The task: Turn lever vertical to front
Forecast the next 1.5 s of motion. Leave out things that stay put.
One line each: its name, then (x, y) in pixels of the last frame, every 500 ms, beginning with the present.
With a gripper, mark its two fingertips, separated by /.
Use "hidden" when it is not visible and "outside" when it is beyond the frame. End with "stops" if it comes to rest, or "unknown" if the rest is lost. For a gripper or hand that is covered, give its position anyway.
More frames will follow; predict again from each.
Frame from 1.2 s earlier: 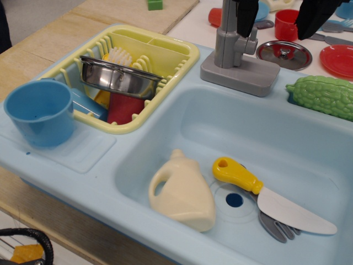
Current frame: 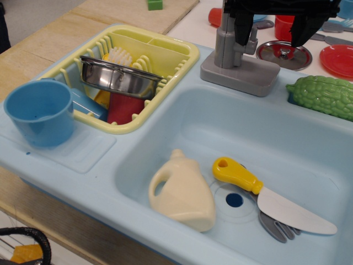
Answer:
black robot gripper: (241, 45)/(295, 46) (243, 47)/(290, 50) (249, 43)/(272, 44) (249, 47)/(259, 47)

